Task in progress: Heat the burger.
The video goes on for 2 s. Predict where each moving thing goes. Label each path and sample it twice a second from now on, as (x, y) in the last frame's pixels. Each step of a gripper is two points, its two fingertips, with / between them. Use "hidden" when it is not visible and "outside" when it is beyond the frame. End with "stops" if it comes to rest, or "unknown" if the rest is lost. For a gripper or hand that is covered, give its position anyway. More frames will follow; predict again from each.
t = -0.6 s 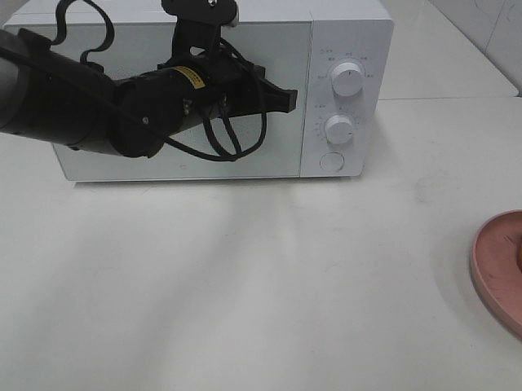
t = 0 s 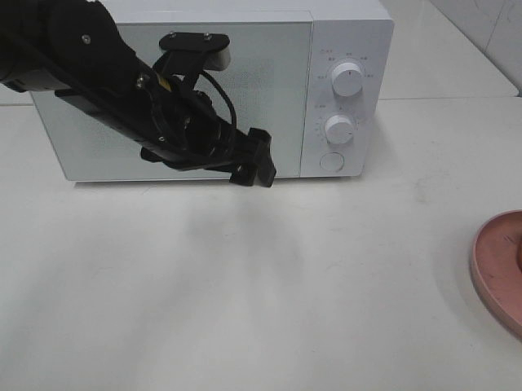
black robot gripper: (270, 187)/(249, 184) (223, 261)/(214, 249) outside outside outside

